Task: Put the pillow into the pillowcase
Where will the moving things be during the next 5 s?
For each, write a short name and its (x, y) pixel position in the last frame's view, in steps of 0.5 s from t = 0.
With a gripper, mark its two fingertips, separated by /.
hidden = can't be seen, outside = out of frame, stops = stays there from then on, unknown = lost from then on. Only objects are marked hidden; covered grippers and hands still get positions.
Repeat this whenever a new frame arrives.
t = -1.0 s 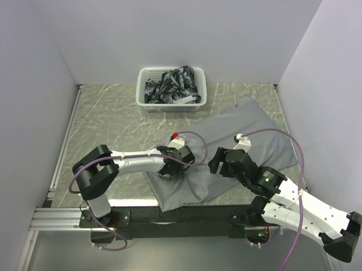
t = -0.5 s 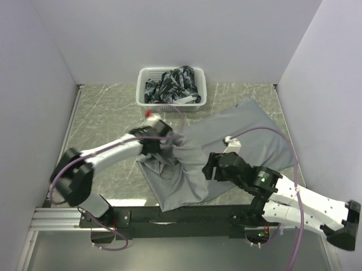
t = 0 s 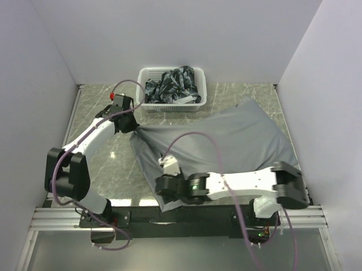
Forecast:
grey pillowcase with pillow: (218, 151) (217, 150) (216, 148) (216, 147) (215, 147) (215, 147) (215, 147) (214, 147) (212, 146) (211, 146) (207, 147)
robot's left gripper: (136, 129)/(136, 129) (137, 126)/(137, 126) (137, 118)/(137, 118) (137, 118)/(137, 118) (137, 118)/(137, 118) (137, 117)/(137, 117) (136, 117)/(136, 117) (133, 119)/(133, 119) (133, 115)/(133, 115) (133, 113)/(133, 113) (133, 112)/(133, 112)
robot's right gripper: (163, 193)/(176, 187) (166, 198)/(173, 194) (167, 195)/(173, 192) (159, 176)/(170, 172) (162, 166)/(173, 163) (173, 165)/(173, 165) (171, 171)/(171, 171) (145, 181)/(146, 181) (148, 190)/(156, 185) (150, 189)/(158, 184) (151, 190)/(151, 190)

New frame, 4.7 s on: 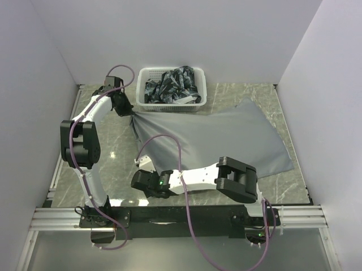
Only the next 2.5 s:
grey pillowcase with pillow: (210, 146) (203, 147) (197, 149) (193, 150) stops
robot's left gripper: (133, 114)/(133, 114) (133, 111)/(133, 111) (127, 111)/(127, 111) (103, 109)/(116, 98) (123, 103)/(140, 93) (136, 142)/(154, 137)
robot's right gripper: (147, 189)/(154, 185) (143, 198)/(143, 198) (123, 198)/(123, 198) (111, 203)/(123, 191) (155, 154)/(173, 147) (201, 154)/(219, 154)

